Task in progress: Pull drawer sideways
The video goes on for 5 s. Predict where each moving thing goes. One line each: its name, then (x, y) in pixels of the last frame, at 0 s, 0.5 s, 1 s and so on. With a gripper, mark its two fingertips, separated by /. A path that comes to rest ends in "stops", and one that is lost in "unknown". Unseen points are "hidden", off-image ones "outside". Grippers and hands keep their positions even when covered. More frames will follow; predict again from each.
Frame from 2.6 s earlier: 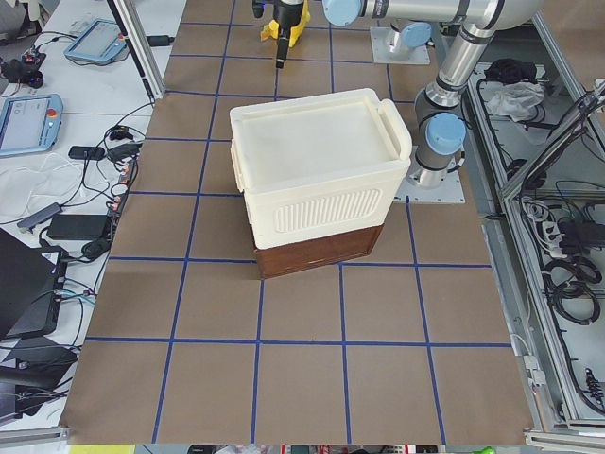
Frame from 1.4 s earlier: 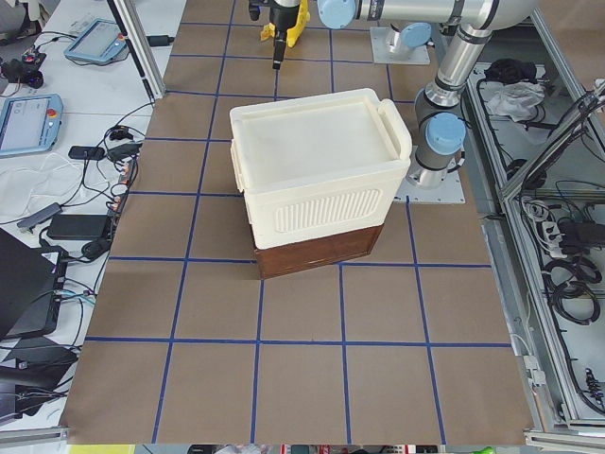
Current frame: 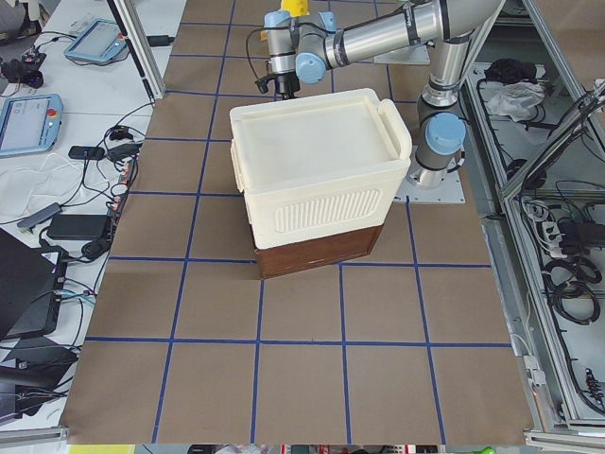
black robot gripper: (289, 114)/(289, 106) (288, 123)/(288, 114) (286, 131)/(286, 123) (286, 140)/(286, 131) (286, 148)/(286, 140) (286, 151)/(286, 143) stops

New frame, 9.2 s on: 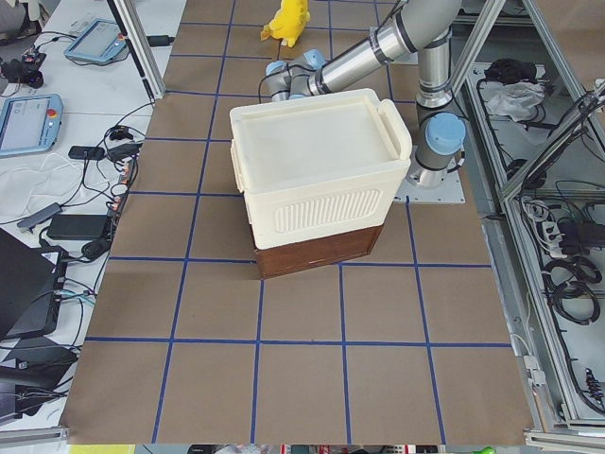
black robot gripper: (285, 152)/(285, 147) (285, 151)/(285, 145) (284, 149)/(284, 144) (283, 146)/(283, 141) (282, 143)/(282, 137) (281, 139)/(281, 134) (280, 135)/(280, 130) (279, 133)/(279, 127) stops

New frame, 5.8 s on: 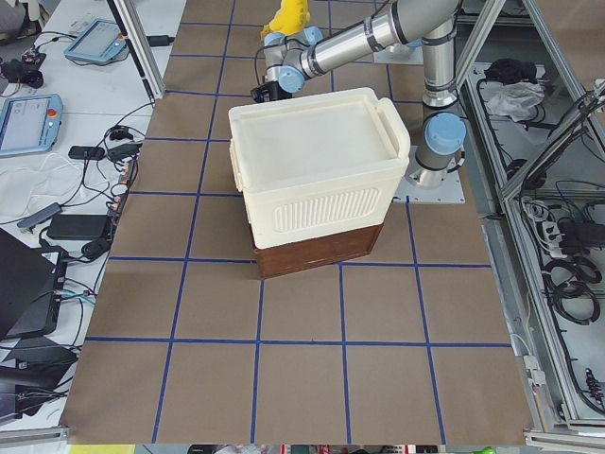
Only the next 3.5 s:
black robot gripper: (278, 129)/(278, 121) (278, 117)/(278, 109) (278, 101)/(278, 94) (278, 80)/(279, 73) (279, 59)/(280, 52) (280, 60)/(280, 52) (280, 63)/(281, 56) (281, 65)/(282, 58)

